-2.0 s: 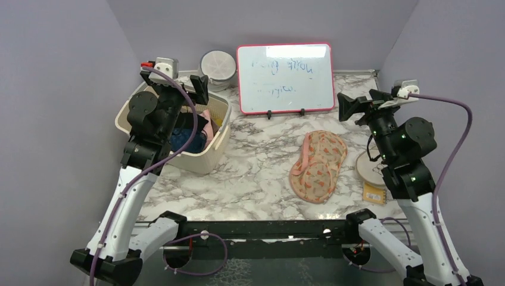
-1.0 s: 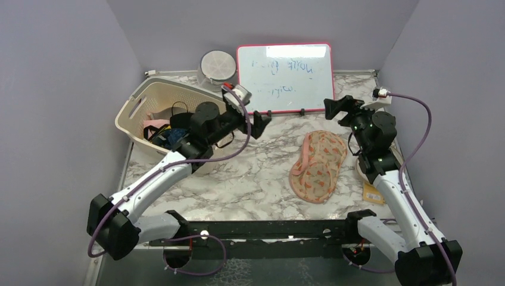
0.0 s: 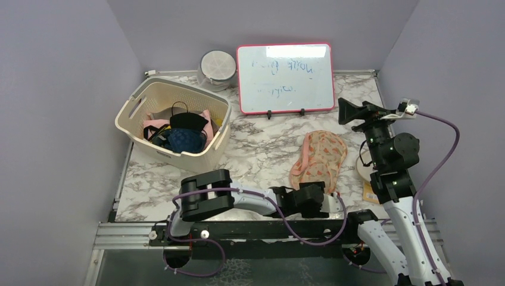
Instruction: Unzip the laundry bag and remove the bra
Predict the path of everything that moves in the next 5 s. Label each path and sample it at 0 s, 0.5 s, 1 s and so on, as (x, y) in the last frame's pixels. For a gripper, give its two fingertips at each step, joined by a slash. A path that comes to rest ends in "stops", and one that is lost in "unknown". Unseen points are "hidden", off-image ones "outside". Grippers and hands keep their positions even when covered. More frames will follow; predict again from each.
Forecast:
peach floral mesh laundry bag: (319, 167) (319, 167) (299, 164) (277, 159) (265, 155) (265, 156) (265, 156) (272, 150) (296, 141) (301, 140) (301, 139)
robot's left gripper: (314, 188)/(316, 205) (316, 191)/(318, 201) (297, 193)/(298, 195) (273, 190)/(275, 192) (270, 183)/(272, 185) (268, 184)/(270, 186) (271, 184)/(272, 186) (273, 181)/(275, 183) (274, 174)/(286, 185) (287, 180)/(296, 183) (293, 178)/(301, 179)
robot's right gripper: (341, 97)/(364, 100) (338, 102)/(360, 105) (314, 112)/(332, 112) (285, 146)/(298, 148) (281, 175)/(292, 177) (276, 172)/(283, 177) (275, 167)/(278, 170) (279, 164)/(279, 164) (293, 152)/(294, 153) stops

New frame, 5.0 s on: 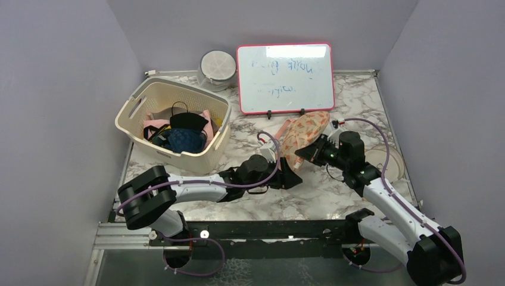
peach floral mesh laundry bag: (301, 139) (301, 138) (301, 139) (301, 140) (300, 141) (295, 144) (289, 148) (287, 151) (287, 151) (289, 149) (290, 147)
robot's left gripper: (293, 178)/(301, 179) (291, 176)/(299, 176) (294, 174)/(298, 174) (295, 173)/(297, 174) (293, 175)/(294, 176) (281, 182)/(283, 183) (266, 180)/(268, 180) (264, 181)/(266, 182) (261, 182)/(270, 186) (263, 176)/(278, 190) (274, 184)/(281, 190)
robot's right gripper: (296, 152)/(297, 152) (297, 151)/(297, 152) (296, 151)/(297, 151) (296, 151)/(297, 151) (295, 152)/(296, 152) (294, 154)/(295, 155) (292, 155)/(293, 155) (290, 162)/(302, 164) (288, 169)/(300, 170) (284, 179)/(295, 183) (288, 176)/(298, 183)

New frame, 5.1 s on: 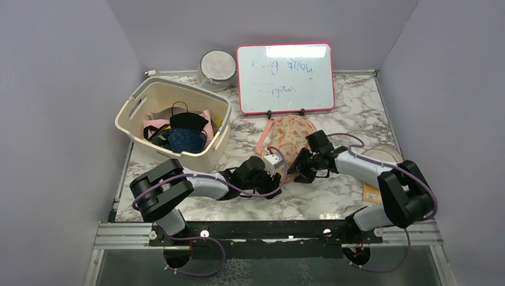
robot's left gripper: (275, 185)/(281, 191) (265, 180)/(277, 190) (269, 180)/(280, 188) (278, 186)/(285, 190) (277, 181)/(283, 183) (275, 181)/(277, 181) (265, 175)/(267, 175) (267, 181)/(268, 182) (266, 185)/(268, 186) (259, 174)/(273, 183) (259, 165)/(275, 170)
robot's right gripper: (287, 174)/(295, 180) (291, 177)/(291, 178) (294, 181)/(295, 181) (295, 181)/(296, 182) (295, 180)/(296, 180) (295, 180)/(296, 181) (296, 180)/(297, 181) (300, 176)/(301, 176) (299, 171)/(303, 171) (294, 170)/(306, 171) (291, 171)/(303, 170)

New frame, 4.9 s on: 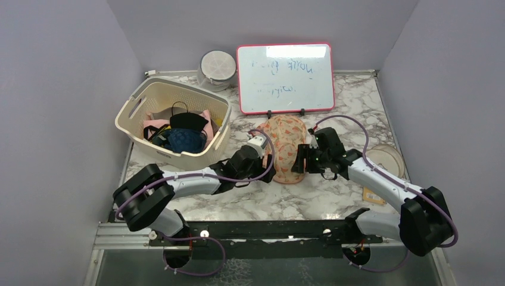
peach floral mesh laundry bag: (285, 149) (285, 149) (285, 149) (272, 154) (260, 160) stops
robot's left gripper: (260, 165)/(275, 171) (263, 163)/(274, 166) (267, 160)/(269, 160) (278, 156)/(280, 157) (278, 167)/(280, 169) (270, 158)/(286, 172) (250, 164)/(267, 174) (248, 165)/(266, 175) (247, 164)/(265, 174) (246, 166)/(263, 177) (246, 180)/(258, 196)
robot's right gripper: (292, 170)/(304, 170) (291, 169)/(303, 169) (293, 167)/(305, 167) (272, 172)/(281, 170) (297, 156)/(308, 159) (291, 164)/(300, 165) (270, 200)/(276, 196) (263, 201)/(269, 195) (261, 197)/(267, 192) (264, 190)/(264, 189) (266, 190)/(267, 189)

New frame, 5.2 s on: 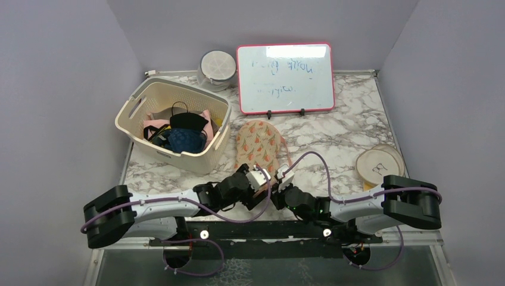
robot's left gripper: (250, 178)/(261, 195) (255, 181)/(257, 183) (254, 181)/(255, 183) (252, 180)/(254, 182) (255, 173)/(267, 184) (262, 177)/(264, 178) (257, 178)/(259, 179) (255, 179)/(258, 182) (258, 176)/(271, 190) (261, 176)/(269, 185) (255, 176)/(257, 178)
robot's right gripper: (266, 191)/(267, 190) (268, 187)/(269, 186) (278, 175)/(279, 175) (275, 173)/(276, 172) (270, 180)/(270, 179) (268, 181)/(268, 181) (271, 172)/(271, 171) (275, 175)/(276, 175) (273, 179)/(273, 179) (272, 179)/(272, 178) (276, 168)/(277, 168)

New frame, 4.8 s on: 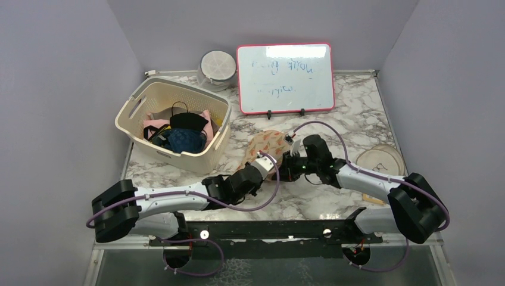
peach floral mesh laundry bag: (260, 160) (260, 160) (260, 166) (258, 171) (256, 173) (255, 173) (255, 174) (256, 173) (257, 172) (254, 174) (252, 175)
robot's left gripper: (259, 175)/(261, 177) (253, 178)/(255, 180) (251, 180)/(261, 192) (271, 174)/(280, 187) (273, 171)/(277, 175) (273, 170)/(274, 172) (267, 173)/(273, 187) (287, 169)/(294, 184) (285, 174)/(286, 176) (273, 177)/(274, 180) (271, 178)/(274, 186)
robot's right gripper: (273, 176)/(274, 176) (287, 156)/(288, 156) (284, 165)/(285, 165) (281, 175)/(282, 175) (282, 176)/(282, 176) (294, 166)/(295, 166) (291, 175)/(292, 175) (292, 177)/(293, 177) (293, 177)/(294, 177) (291, 172)/(292, 172) (295, 169)/(296, 168)

